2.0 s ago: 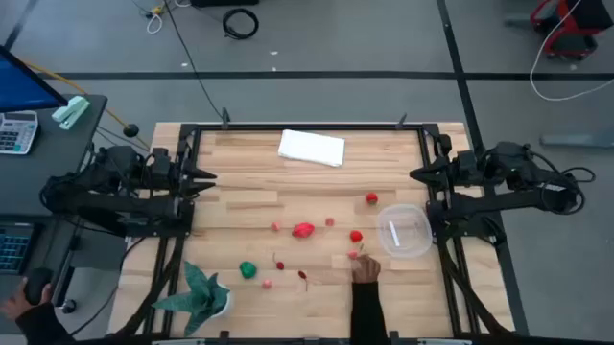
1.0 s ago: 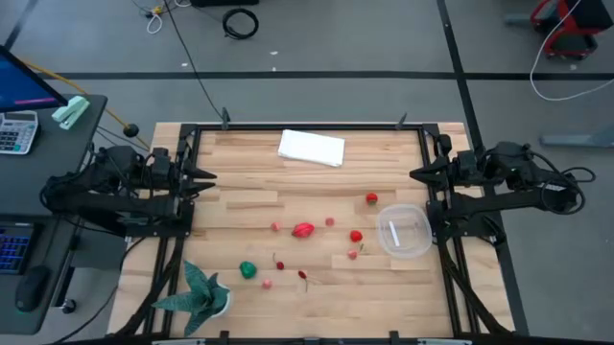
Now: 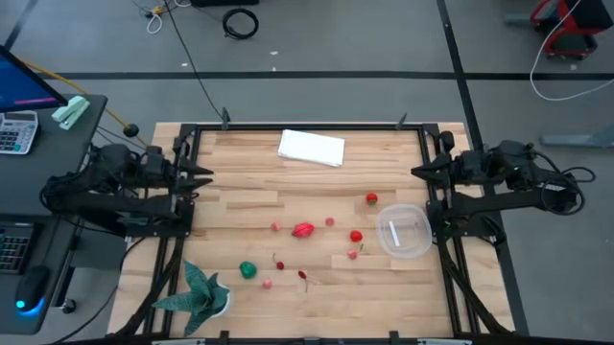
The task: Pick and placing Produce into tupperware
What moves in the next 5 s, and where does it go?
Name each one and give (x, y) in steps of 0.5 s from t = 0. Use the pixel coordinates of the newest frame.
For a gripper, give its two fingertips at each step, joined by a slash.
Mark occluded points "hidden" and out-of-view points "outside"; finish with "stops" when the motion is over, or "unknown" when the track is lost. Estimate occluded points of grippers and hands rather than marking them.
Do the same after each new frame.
robot's left gripper: (214, 172)/(213, 179) (207, 164)/(205, 170) (227, 166)/(227, 172) (240, 172)/(240, 177) (252, 178)/(252, 182) stops
robot's right gripper: (410, 172)/(410, 169) (397, 181)/(397, 179) (368, 191)/(369, 186) (370, 205)/(374, 197) (370, 210)/(375, 201) (373, 209)/(377, 201) (371, 205)/(375, 198) (372, 202)/(373, 200) (369, 194)/(369, 193) (401, 202)/(401, 202) (413, 231)/(413, 231)

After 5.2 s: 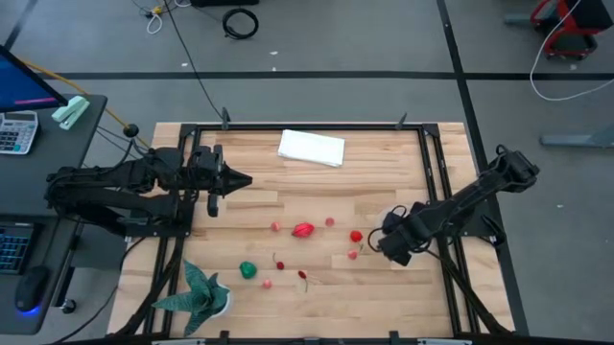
robot's right gripper: (406, 234)/(406, 233) (402, 227)/(404, 220) (359, 234)/(362, 225) (357, 249)/(362, 242) (358, 250)/(363, 243) (363, 236)/(364, 235) (406, 214)/(406, 214) (407, 235)/(408, 234) (396, 243)/(399, 237) (356, 256)/(357, 248) (351, 262)/(352, 251)

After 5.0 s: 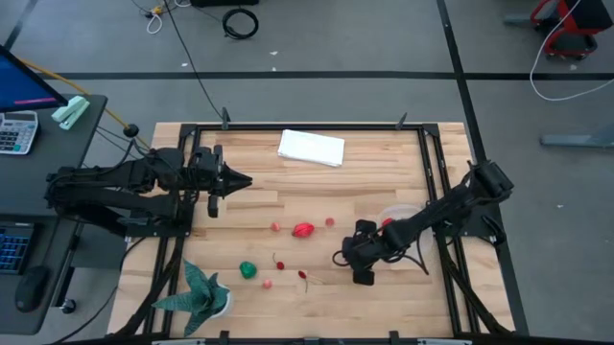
robot's left gripper: (252, 179)/(252, 183) (252, 180)/(252, 183) (252, 179)/(252, 183) (252, 179)/(252, 183) (252, 180)/(252, 183) (252, 180)/(252, 183) (252, 180)/(252, 183) (252, 180)/(252, 182) (254, 175)/(254, 181) (266, 179)/(268, 190) (293, 202)/(296, 213)
robot's right gripper: (351, 262)/(352, 251) (352, 258)/(353, 248) (364, 249)/(366, 239) (374, 248)/(376, 238) (377, 247)/(378, 240) (368, 231)/(368, 229) (406, 231)/(408, 228) (400, 227)/(406, 218) (345, 222)/(349, 211) (337, 221)/(341, 210) (342, 203)/(346, 192)

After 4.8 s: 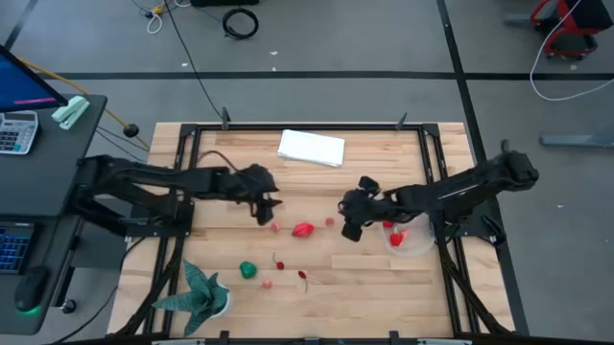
red strawberry: (395, 239) (395, 239) (395, 239) (395, 239) (395, 239) (396, 239) (399, 242) (410, 244) stops
pink cherry with green stem: (403, 233) (403, 233) (403, 233) (403, 233) (403, 233) (403, 233) (403, 233) (417, 235) (415, 238) hidden hidden
large pink-red fruit: (303, 230) (303, 230) (305, 228) (310, 226) (352, 209) (392, 220) (393, 230) (393, 236) stops
robot's left gripper: (280, 191)/(283, 202) (301, 214)/(303, 225) (306, 223)/(307, 239) (307, 225)/(309, 238) (354, 204)/(356, 218) (401, 210)/(403, 226) (399, 220)/(400, 235) (395, 222)/(394, 237) (394, 228)/(394, 229) (374, 206)/(374, 206) (332, 146)/(332, 146)
robot's right gripper: (338, 211)/(342, 200) (348, 200)/(353, 189) (354, 202)/(359, 191) (357, 202)/(362, 191) (379, 173)/(383, 163) (394, 162)/(397, 153) (386, 167)/(390, 158) (385, 168)/(389, 159) (386, 169)/(389, 160) (406, 199)/(409, 194) (402, 221)/(402, 221)

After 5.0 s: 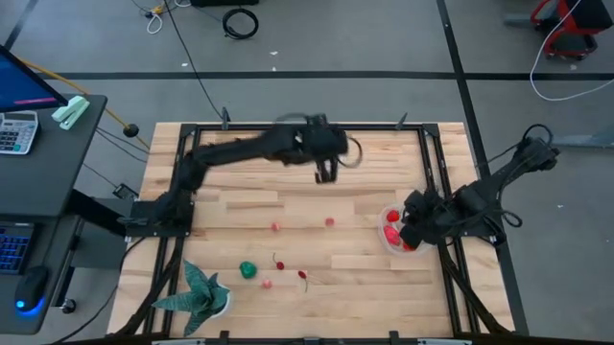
red strawberry with green top: (392, 216) (390, 217) hidden hidden (360, 208) (360, 208) (360, 208) (360, 208) (360, 208) (364, 208) (367, 207)
red strawberry: (409, 244) (410, 244) (397, 241) (381, 235) (379, 235) (379, 235) (379, 235) (379, 235) (380, 235) (383, 235) (386, 235)
pink cherry with green stem: hidden hidden (403, 233) (387, 229) (385, 228) (385, 228) (385, 228) (385, 228) (386, 228) (390, 227) (395, 227)
large pink-red fruit: (391, 235) (390, 235) (382, 235) (363, 231) (360, 230) (360, 230) (360, 230) (360, 230) (361, 230) (365, 230) (369, 231)
small pink cherry: (329, 221) (329, 221) (329, 221) (329, 221) (329, 221) (329, 221) (329, 221) (329, 221) (332, 220) (345, 214) (358, 208)
clear plastic container: (406, 230) (405, 229) (392, 224) (375, 221) (372, 220) (372, 220) (372, 220) (372, 220) (373, 220) (377, 220) (381, 220)
robot's left gripper: (332, 146)/(332, 146) (300, 107)/(300, 107) (279, 97)/(279, 97) (268, 100)/(269, 101) (289, 155)/(292, 165) (320, 205)/(320, 217) (326, 211)/(327, 223) (328, 215)/(329, 228) (331, 218)/(332, 225) (362, 214)/(362, 215) (369, 216)/(370, 223)
robot's right gripper: (402, 221)/(402, 221) (387, 225)/(387, 225) (366, 220)/(366, 220) (342, 208)/(342, 208) (340, 203)/(340, 196) (345, 198)/(345, 190) (345, 198)/(345, 190) (345, 198)/(346, 190) (345, 198)/(346, 190) (348, 197)/(349, 189) (352, 191)/(353, 183)

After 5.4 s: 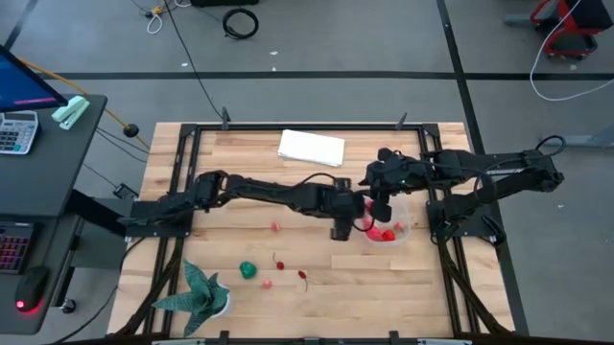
red strawberry with green top: (370, 207) (371, 206) (371, 206) (371, 206) (371, 206) (368, 205) (358, 202) (341, 200) (331, 198) stops
red strawberry: (389, 235) (389, 235) (389, 235) (389, 235) (388, 235) hidden (366, 231) (351, 229) (342, 227) stops
pink cherry with green stem: (398, 226) (397, 228) (397, 228) (397, 228) hidden hidden hidden hidden (348, 219) stops
large pink-red fruit: (372, 231) (372, 231) (372, 231) (372, 231) (372, 231) (367, 230) (352, 230) (336, 228) (327, 227) stops
small pink cherry: (368, 203) (366, 218) (366, 218) (366, 218) (366, 218) (364, 217) (348, 213) (330, 212) (319, 212) stops
clear plastic container: (384, 220) (384, 220) (383, 220) (383, 220) (383, 220) (380, 219) (362, 216) (343, 215) (332, 214) stops
robot's left gripper: (352, 201)/(352, 216) (285, 203)/(285, 206) (253, 211)/(253, 211) (244, 216)/(244, 216) (247, 216)/(247, 216) (247, 216)/(248, 216) (247, 216)/(248, 216) (256, 214)/(258, 221) (270, 220)/(275, 232) (272, 221)/(277, 232) (275, 221)/(279, 229)
robot's right gripper: (357, 193)/(359, 185) (398, 196)/(399, 194) (418, 215)/(419, 215) (419, 217)/(419, 217) (419, 220)/(419, 220) (408, 226)/(408, 226) (384, 219)/(384, 219) (360, 209)/(361, 209) (358, 203)/(359, 202) stops

